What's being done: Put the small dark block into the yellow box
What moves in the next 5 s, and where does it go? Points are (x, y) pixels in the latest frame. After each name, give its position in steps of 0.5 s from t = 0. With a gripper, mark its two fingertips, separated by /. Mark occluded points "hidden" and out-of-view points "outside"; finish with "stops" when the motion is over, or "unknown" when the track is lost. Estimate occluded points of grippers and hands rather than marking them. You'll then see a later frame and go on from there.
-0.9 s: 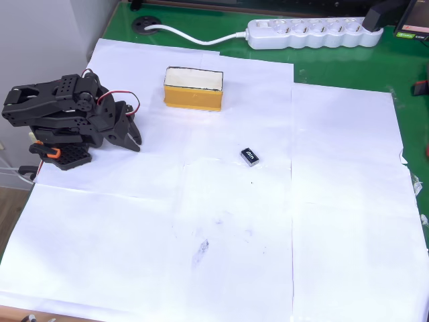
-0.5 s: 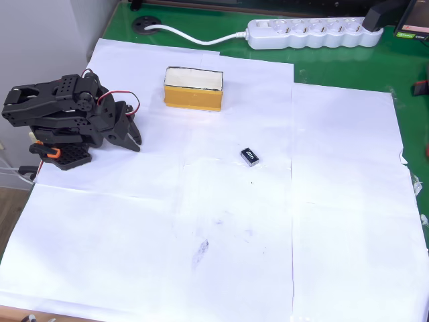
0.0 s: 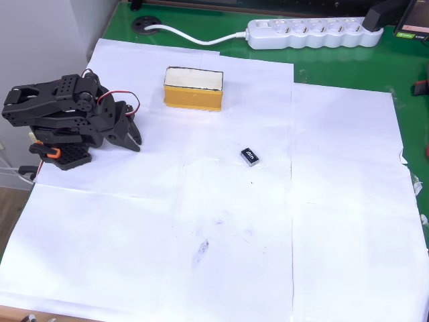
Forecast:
small dark block: (250, 157) (250, 157) (250, 157) (250, 157) (250, 157) (250, 157) (250, 157) (250, 157) (249, 157) (251, 154) (249, 114)
black robot gripper: (139, 151)/(141, 144) (140, 149)/(141, 143) (164, 133)/(167, 126) (194, 126)/(202, 115) (226, 134)/(244, 115) (242, 147)/(267, 123) (245, 160)/(270, 137) (246, 164)/(264, 147) (246, 164)/(258, 154) (249, 161)/(257, 153) (247, 121)/(256, 112)

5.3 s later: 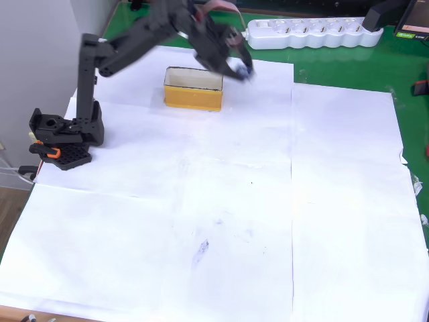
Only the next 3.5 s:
small dark block: (244, 72) (201, 55) (193, 60) (197, 70) hidden hidden hidden hidden
black robot gripper: (242, 80)/(251, 70) (199, 63)/(205, 51) (192, 66)/(196, 56) (196, 78)/(199, 65) (196, 82)/(200, 59) (208, 64)/(203, 37) (177, 103)/(175, 78) (150, 144)/(152, 133)

